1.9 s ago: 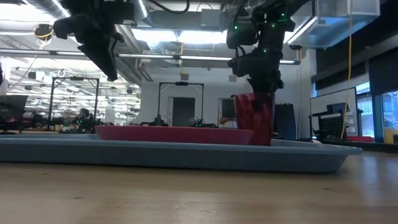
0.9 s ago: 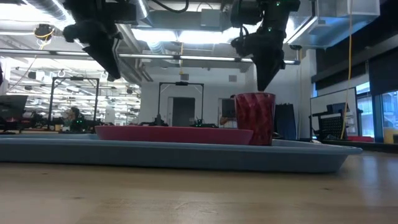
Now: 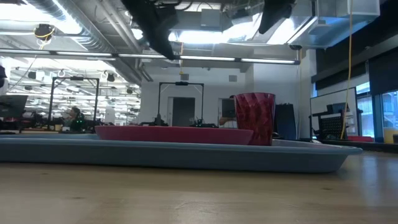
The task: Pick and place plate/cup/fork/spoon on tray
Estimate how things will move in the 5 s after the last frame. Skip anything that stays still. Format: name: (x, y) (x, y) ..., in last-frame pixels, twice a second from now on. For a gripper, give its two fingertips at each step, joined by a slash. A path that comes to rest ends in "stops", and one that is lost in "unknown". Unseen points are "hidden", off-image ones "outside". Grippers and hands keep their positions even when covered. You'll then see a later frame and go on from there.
robot's left gripper: (174, 60)/(175, 60) (191, 89)/(193, 88) (197, 119)/(200, 119) (202, 126)/(205, 125) (196, 121)/(199, 119) (205, 116)/(206, 116) (205, 127)/(206, 128) (202, 129)/(203, 129) (203, 129)/(205, 129) (201, 130)/(204, 129) (203, 137)/(206, 135)
robot's right gripper: (261, 33)/(261, 34) (261, 33)/(261, 35) (262, 33)/(262, 35) (262, 34)/(262, 35) (262, 34)/(263, 35) (262, 34)/(262, 35) (262, 34)/(262, 35) (262, 34)/(262, 35) (263, 34)/(263, 35) (268, 37)/(268, 38) (264, 36)/(265, 37)

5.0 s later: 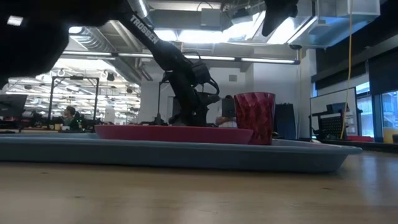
robot's left gripper: (203, 137)/(206, 135) (204, 132)/(206, 131) (203, 116)/(205, 115) (203, 129)/(204, 129) (202, 132)/(202, 132) (205, 130)/(205, 131) (204, 138)/(204, 138) (206, 138)/(206, 139) (202, 142)/(202, 142) (187, 138)/(187, 138) (190, 133)/(191, 133)
robot's right gripper: (264, 36)/(265, 37) (265, 37)/(266, 38) (267, 38)/(268, 39) (268, 38)/(268, 39) (268, 39)/(269, 40) (268, 41)/(269, 41) (269, 41)/(270, 42) stops

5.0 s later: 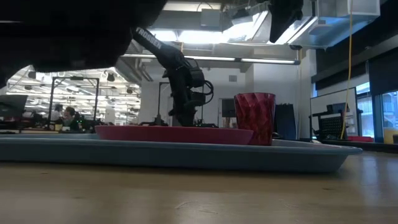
robot's left gripper: (190, 133)/(191, 133) (195, 133)/(197, 132) (202, 137)/(204, 136) (201, 133)/(203, 132) (203, 128)/(205, 126) (207, 138)/(208, 137) (208, 137)/(209, 137) (214, 124)/(214, 123) (209, 126)/(209, 126) (212, 131)/(212, 132) (210, 132)/(210, 132)

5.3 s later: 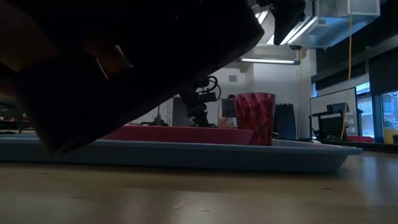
orange plastic utensil: hidden hidden hidden (182, 127) (181, 126) (181, 125) (182, 123) (183, 122) (186, 121) (191, 119) (196, 115)
robot's left gripper: (210, 132)/(210, 132) (210, 136)/(210, 137) (210, 137)/(210, 137) (206, 140)/(206, 140) (198, 143)/(198, 143) (200, 141)/(200, 141) (196, 142)/(196, 142) stops
robot's right gripper: (276, 46)/(277, 46) (276, 46)/(277, 46) (277, 46)/(278, 46) (277, 46)/(278, 46) (277, 46)/(278, 46) (277, 46)/(278, 46) (276, 46)/(277, 46) (276, 46)/(277, 46) (274, 45)/(275, 46) (255, 42)/(255, 42) (247, 48)/(247, 49)

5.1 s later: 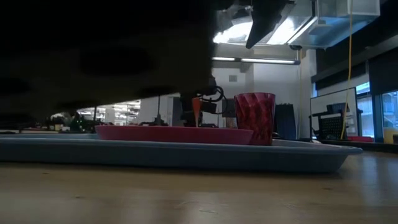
orange plastic utensil: (197, 114) (195, 125) hidden hidden hidden hidden hidden hidden hidden hidden hidden
robot's left gripper: (196, 144)/(196, 144) (195, 141)/(195, 141) (195, 138)/(195, 138) (196, 134)/(196, 134) (191, 97)/(191, 97) (195, 98)/(196, 97) (190, 115)/(193, 115) (195, 125)/(199, 124) (194, 138)/(198, 138) (202, 137)/(206, 136) (205, 131)/(209, 130)
robot's right gripper: (247, 48)/(247, 49) (248, 49)/(248, 50) (248, 50)/(249, 50) (246, 49)/(247, 49) (249, 39)/(250, 39) (248, 33)/(249, 33) stops

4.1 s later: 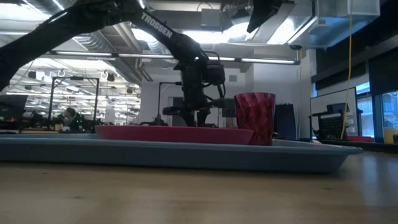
robot's left gripper: (196, 138)/(200, 138) (205, 133)/(209, 132) (203, 134)/(207, 133) (199, 139)/(202, 138) (185, 139)/(189, 138) (185, 135)/(188, 134) (180, 131)/(183, 131) (184, 133)/(187, 132) (182, 138)/(186, 138) (180, 141)/(184, 141) (180, 143)/(182, 143)

